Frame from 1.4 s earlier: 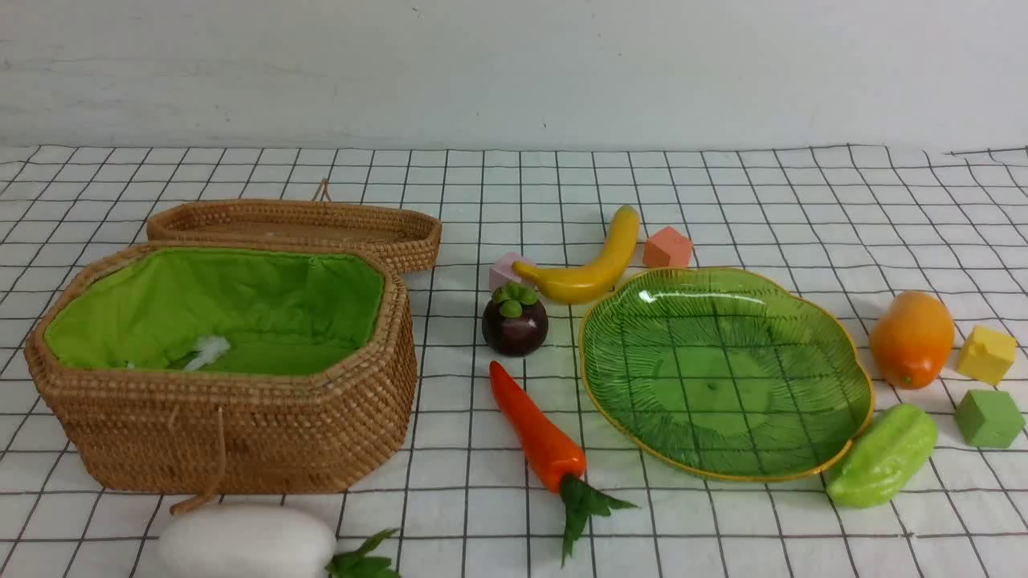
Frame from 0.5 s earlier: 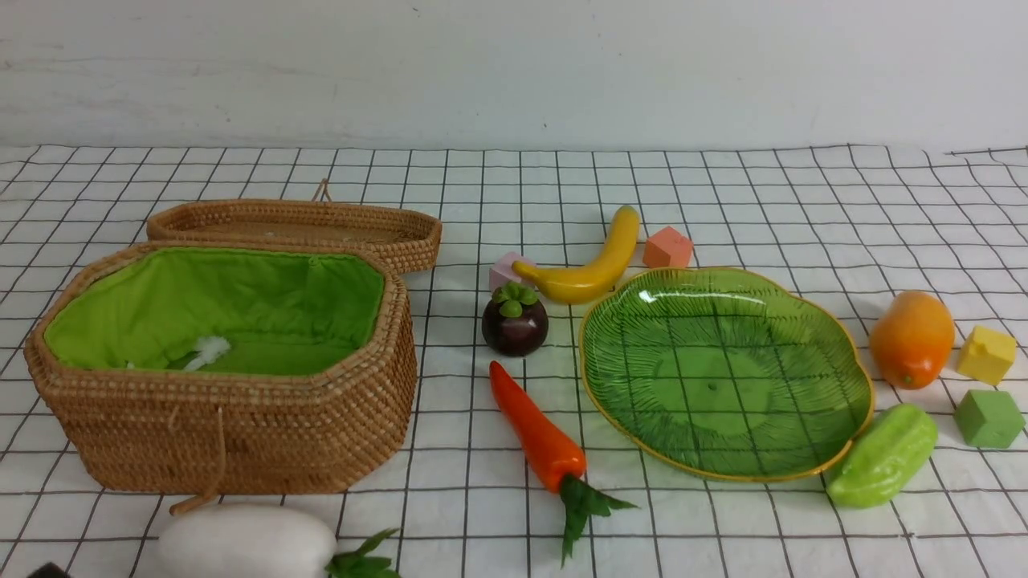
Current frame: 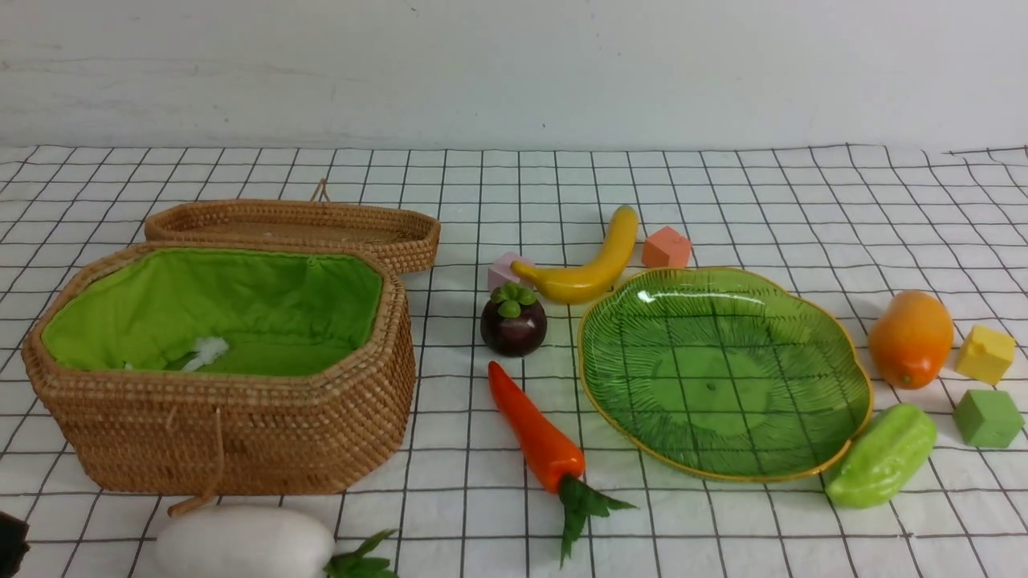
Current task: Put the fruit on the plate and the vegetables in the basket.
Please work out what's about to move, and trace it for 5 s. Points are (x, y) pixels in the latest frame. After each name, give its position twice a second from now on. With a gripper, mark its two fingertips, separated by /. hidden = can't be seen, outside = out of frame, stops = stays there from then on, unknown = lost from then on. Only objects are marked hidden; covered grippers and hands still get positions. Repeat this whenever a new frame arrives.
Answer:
white radish: (257, 544) (257, 544) (257, 544) (257, 544) (257, 544) (257, 544) (257, 544) (257, 544) (257, 548) (262, 558) (270, 570)
robot's left gripper: outside/(7, 529) (18, 543)/(18, 543) outside (155, 576)/(155, 576) outside outside outside outside (237, 502)/outside (251, 523)/outside (270, 571)/outside

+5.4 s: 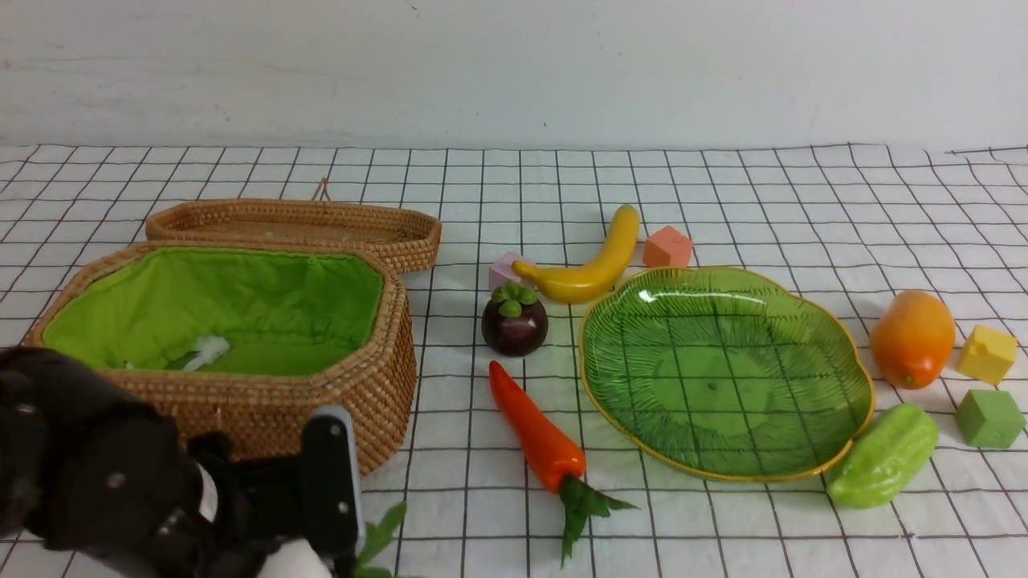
white radish: (273, 564) (250, 380) (249, 328) (248, 351) (241, 359) stops
orange carrot: (546, 446) (546, 446) (546, 446) (546, 446) (546, 446) (546, 446) (533, 431) (467, 355) (401, 279) (289, 244) (208, 285)
robot's left gripper: (258, 557)/outside (178, 260)/(195, 343) (190, 220)/(227, 310) (215, 313)/(271, 355) (459, 478)/(490, 487) (533, 501)/(533, 501) (518, 449)/(592, 450) (505, 484)/(557, 489) (504, 398)/(565, 432) (171, 262)/(191, 321) (142, 277)/(159, 332)

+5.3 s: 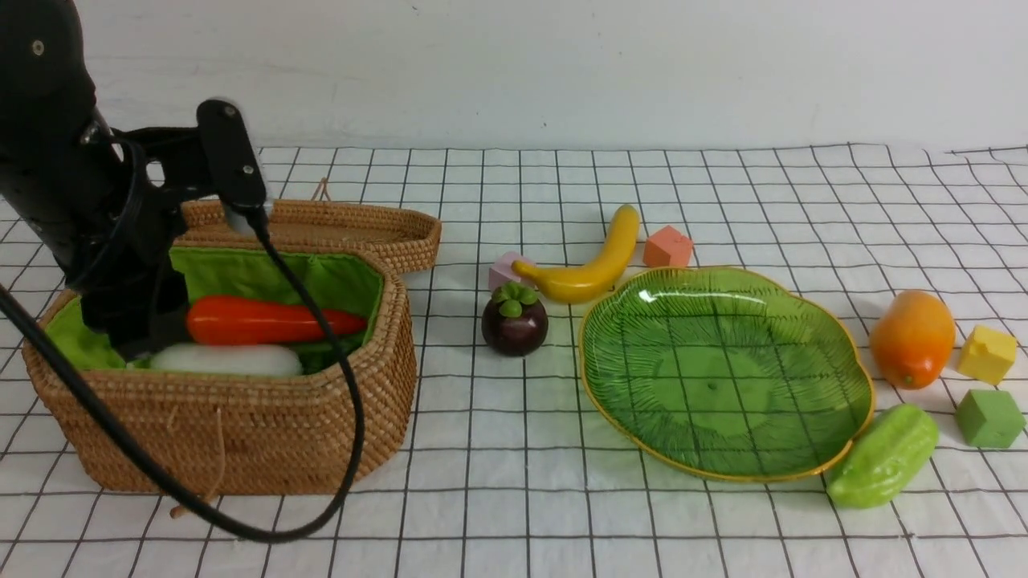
dark purple mangosteen: (514, 321) (514, 321) (514, 321) (511, 317) (504, 305) (586, 333) (699, 385) (672, 381) (667, 372) stops
robot's left gripper: (157, 286)/(167, 337) (389, 311)/(395, 315) (501, 266)/(540, 296) (495, 292)/(543, 338) (500, 308)/(542, 346) (538, 258)/(587, 296) (685, 366)/(729, 420) (616, 249)/(639, 280) (525, 252)/(529, 265) (558, 242)/(566, 294) (555, 262)/(559, 305)

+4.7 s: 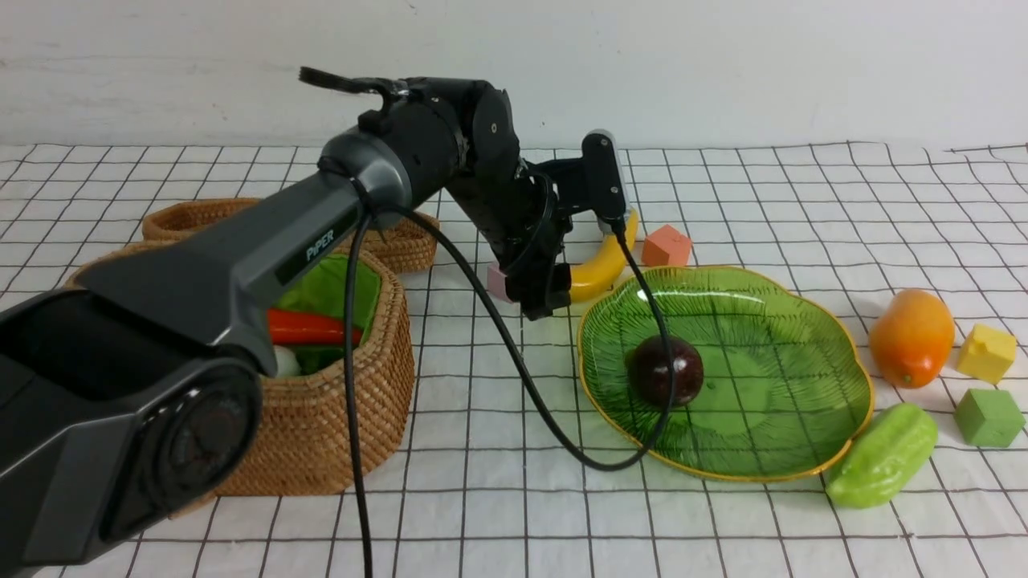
yellow banana: (593, 268) (593, 268) (593, 268) (593, 268) (593, 268) (593, 268) (593, 268) (593, 268) (583, 263) (581, 262) (571, 224)
robot's left gripper: (557, 258)/(564, 304) (553, 261)/(556, 305) (548, 284)/(550, 327) (545, 276)/(548, 313) (506, 205)/(509, 209) (553, 220)/(558, 246) (549, 255)/(553, 309) (546, 267)/(548, 317) (548, 274)/(549, 300) (550, 267)/(550, 271) (556, 262)/(556, 267)

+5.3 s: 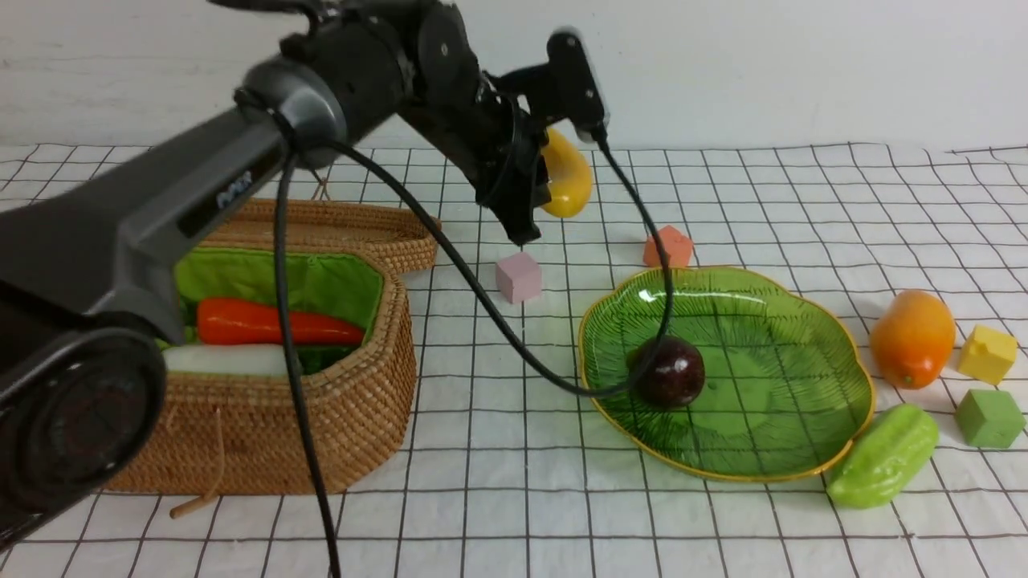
yellow banana: (557, 169) (740, 329) (740, 351) (740, 372) (740, 393) stops
green gourd: (883, 456) (883, 456) (883, 456) (883, 456) (883, 456) (883, 456) (885, 460) (892, 470) (906, 480) (916, 493) (911, 409)
robot's left gripper: (543, 195)/(545, 200) (704, 328)/(706, 334) (767, 413)/(770, 424) (743, 302)/(788, 382) (437, 168)/(437, 168) (230, 437)/(230, 437) (211, 441)/(211, 441) (211, 445)/(211, 445) (204, 463)/(204, 463) (195, 483)/(195, 483) (177, 468)/(177, 468)
robot's right gripper: outside outside outside outside (986, 397)/outside (950, 403)/(987, 417) (885, 399)/(957, 439) (874, 442)/(942, 478) (882, 432)/(948, 462) (878, 464)/(954, 501) (896, 489)/(962, 513)

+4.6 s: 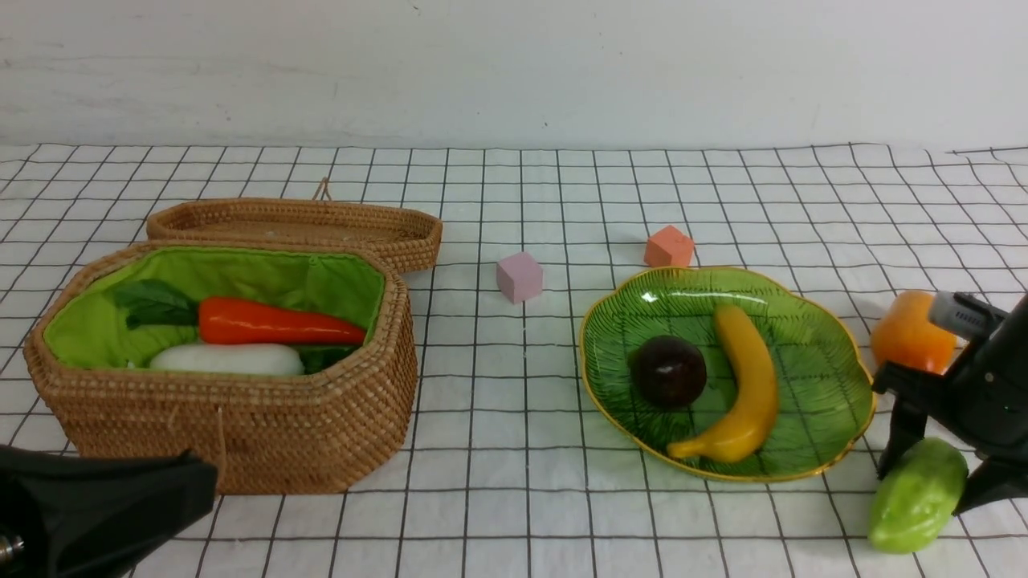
yellow banana: (740, 393) (740, 393) (740, 393) (740, 393) (740, 393) (740, 393) (740, 393) (740, 393) (740, 393) (733, 391) (719, 385)
green gourd: (917, 495) (911, 396) (540, 224) (288, 243) (291, 319) (299, 337) stops
orange mango: (912, 339) hidden (912, 339) hidden (912, 339) (912, 339) (912, 339) (911, 337) (929, 306) (902, 307) (824, 355)
robot's left gripper: (196, 480)/(196, 480) (170, 458)/(170, 458) (21, 382)/(21, 382) (18, 384)/(18, 384) (62, 366)/(63, 366) (237, 486)/(237, 487) (245, 527)/(246, 528) (244, 536)/(245, 537) (244, 536)/(245, 537) (242, 529)/(243, 530) (144, 481)/(145, 483)
robot's right gripper: (878, 471)/(949, 505) (919, 468)/(988, 491) (435, 126)/(490, 101) (197, 218)/(249, 181) (248, 193)/(310, 145) (829, 173)/(831, 173) (879, 300)/(960, 330) (869, 318)/(935, 350) (851, 314)/(909, 337) (795, 337)/(859, 349) (802, 297)/(878, 304)

